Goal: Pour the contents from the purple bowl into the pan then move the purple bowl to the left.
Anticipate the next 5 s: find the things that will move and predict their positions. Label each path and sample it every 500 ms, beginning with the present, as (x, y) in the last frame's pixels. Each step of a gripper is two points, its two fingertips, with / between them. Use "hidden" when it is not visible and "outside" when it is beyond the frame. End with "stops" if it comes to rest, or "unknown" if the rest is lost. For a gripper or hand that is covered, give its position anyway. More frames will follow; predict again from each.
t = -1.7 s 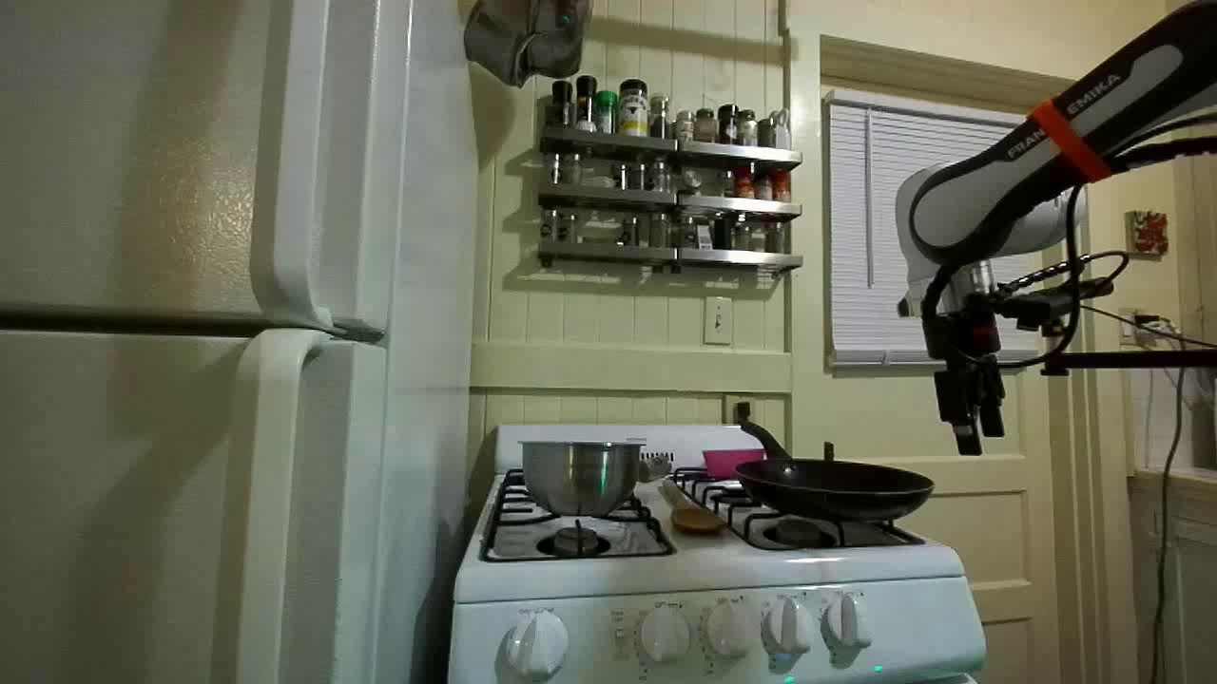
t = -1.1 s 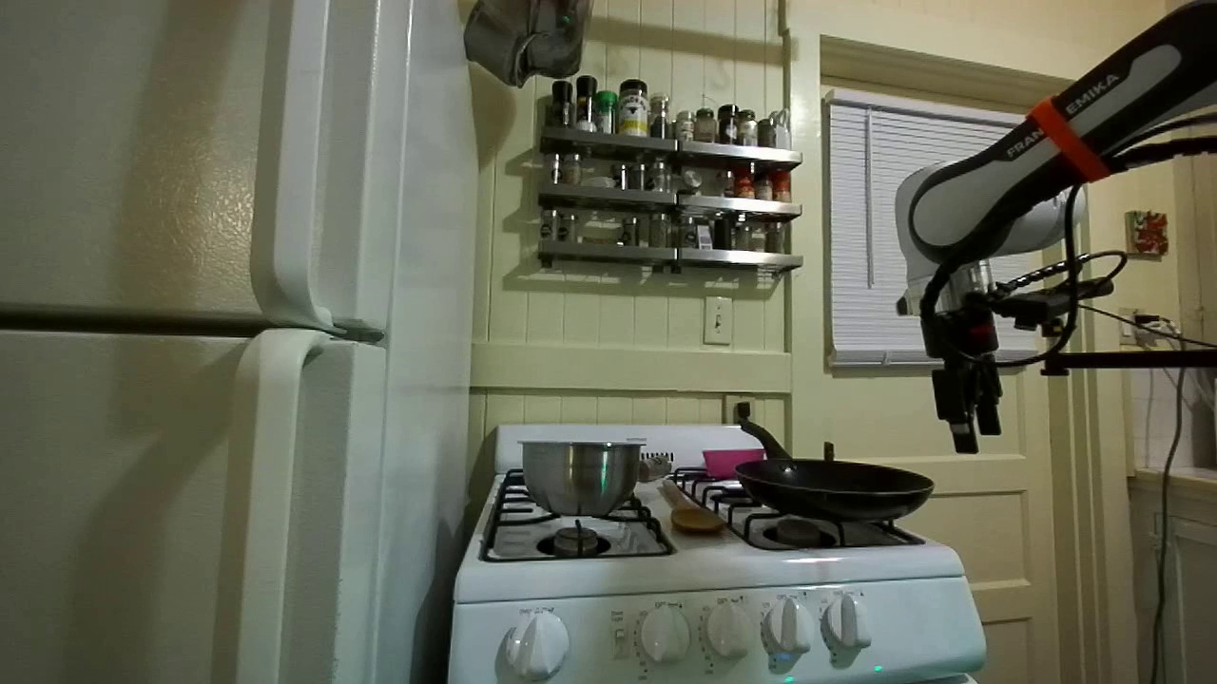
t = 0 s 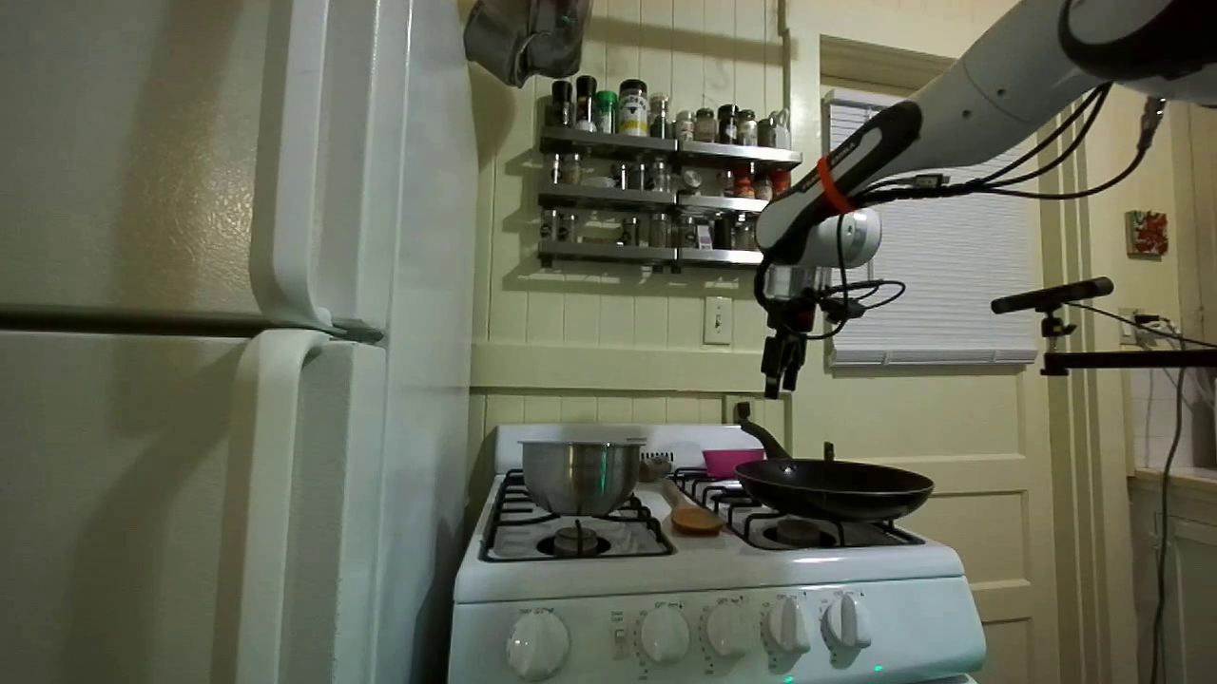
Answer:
purple bowl: (732, 464) (732, 464) (732, 464) (731, 461) (725, 449) (720, 437) (738, 406) (763, 369) (761, 371) (759, 375) (799, 357)
gripper: (790, 390)/(774, 398) (748, 414)/(736, 420) (727, 436)/(714, 443) (722, 455)/(711, 461) (720, 461)/(716, 464) (710, 443)/(709, 443) (693, 402)/(692, 402) (739, 369)/(737, 370) (747, 370)/(746, 370) (726, 372)/(724, 372) (766, 345)/(764, 345)

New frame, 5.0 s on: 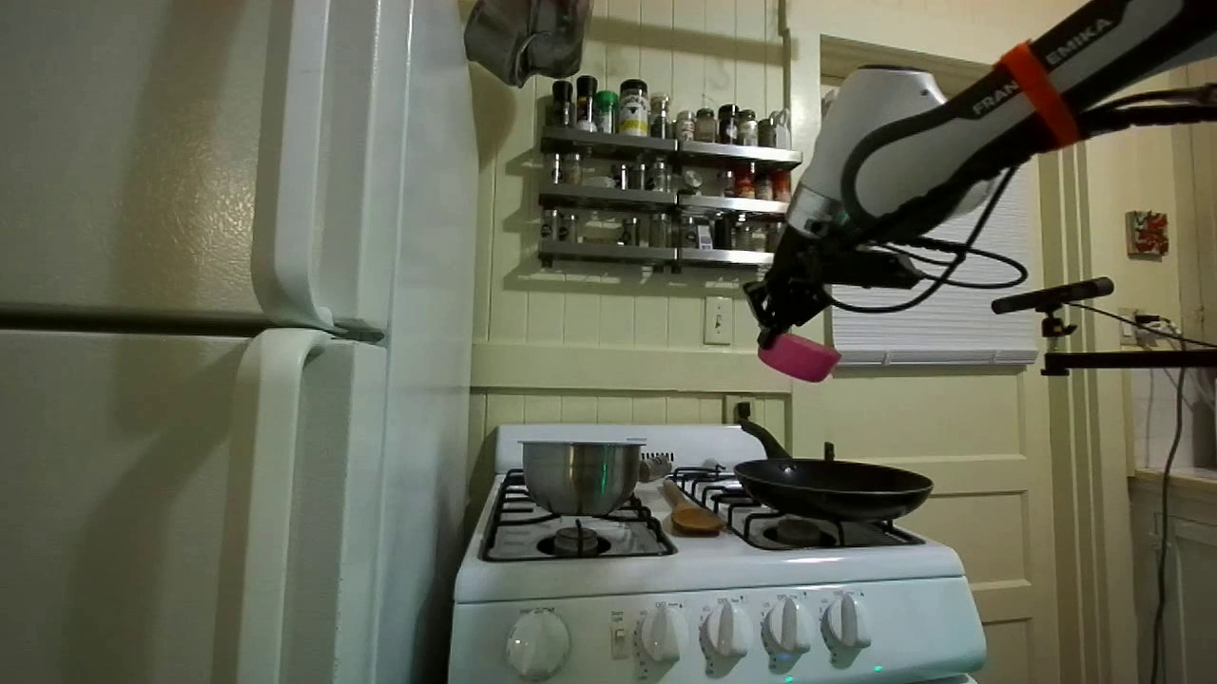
purple bowl: (799, 357) (787, 328) (775, 299) (789, 287) (787, 254) (784, 217) (792, 189) (804, 177) (806, 167) (809, 165) (816, 174)
gripper: (766, 345)/(764, 345) (792, 349)/(789, 349) (740, 284)/(739, 283) (763, 274)/(761, 274) (761, 249)/(759, 249) (756, 225)/(754, 225) (751, 195)/(749, 195) (773, 198)/(770, 199) (769, 188)/(767, 188) (773, 174)/(771, 174) (783, 179)/(781, 179)

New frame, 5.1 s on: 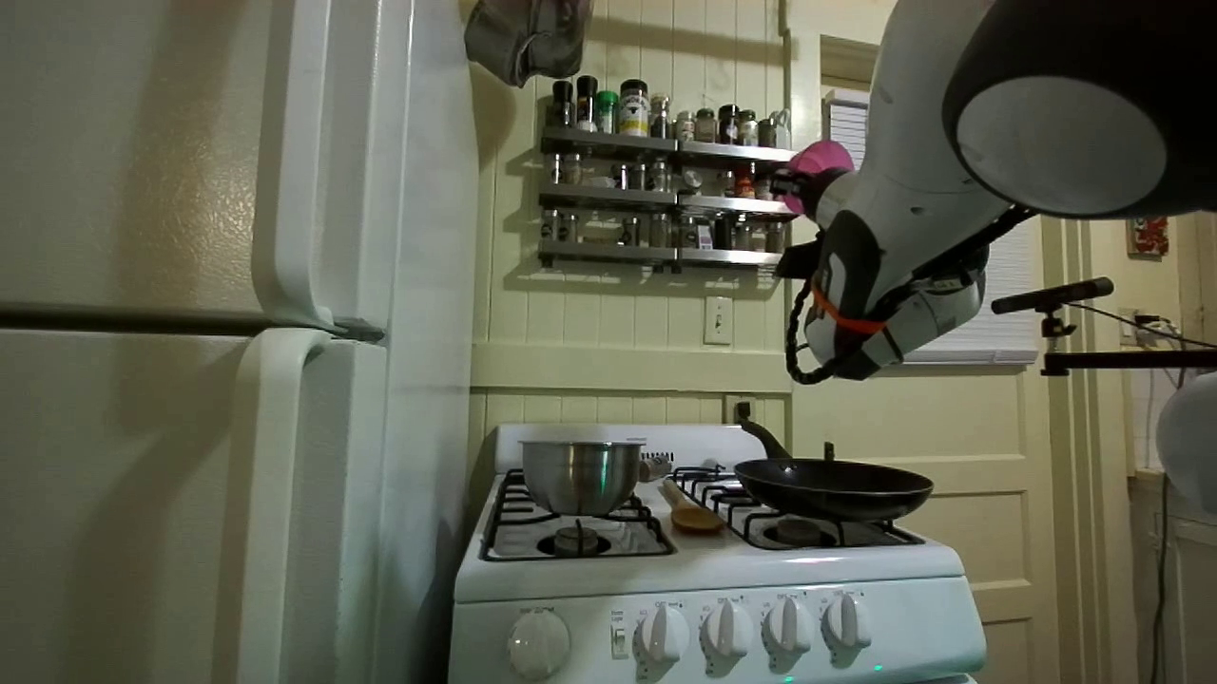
purple bowl: (818, 177) (816, 184) (808, 196) (800, 208) (789, 220) (764, 256) (714, 315) (695, 315) (692, 329) (676, 363) (653, 401)
gripper: (785, 179)/(782, 179) (787, 178)/(785, 178) (787, 178)/(785, 177) (772, 189)/(770, 189) (761, 203)/(759, 203) (743, 252)/(741, 252) (701, 321)/(700, 321) (688, 311)/(687, 311) (690, 324)/(690, 324) (669, 378)/(670, 378) (645, 429)/(646, 430)

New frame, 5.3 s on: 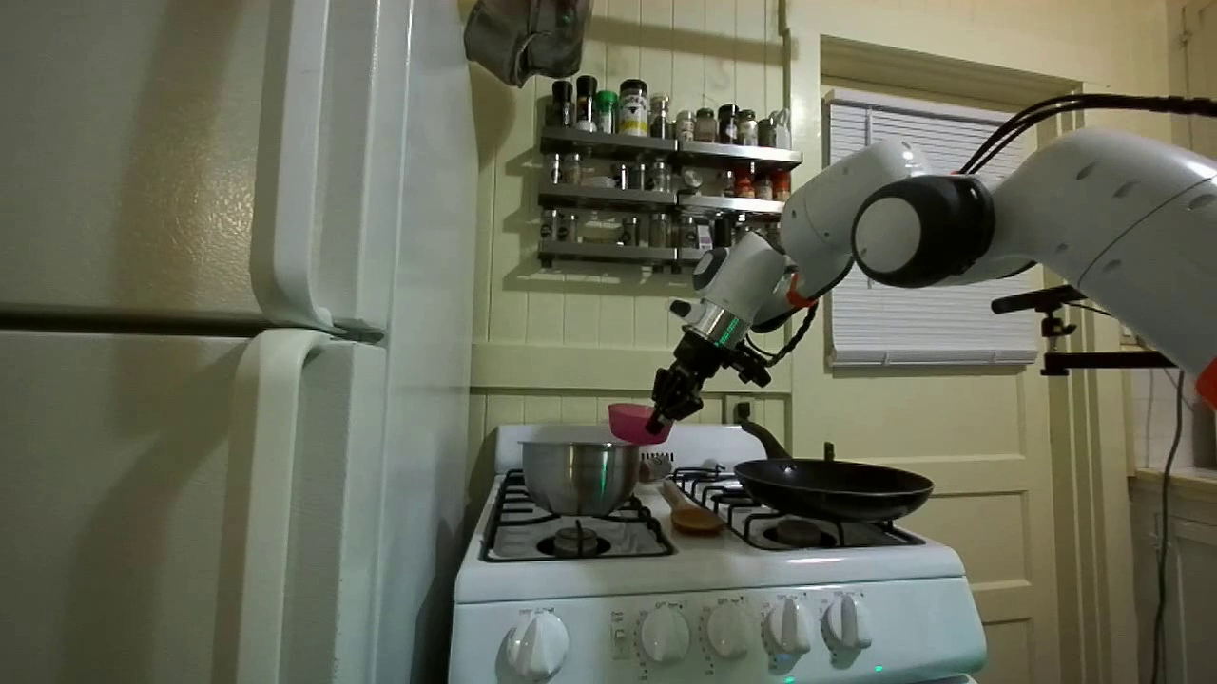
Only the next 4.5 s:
purple bowl: (641, 422) (624, 422) (608, 450) (610, 455) (609, 453) (612, 459) (621, 470) (644, 478) stops
gripper: (651, 432)/(652, 433) (635, 427)/(636, 428) (627, 465)/(628, 467) (632, 469)/(633, 470) (630, 464)/(631, 465) (626, 476)/(627, 478) (628, 469)/(638, 479) (613, 433)/(639, 461) (630, 407)/(657, 435) (665, 358)/(678, 381)

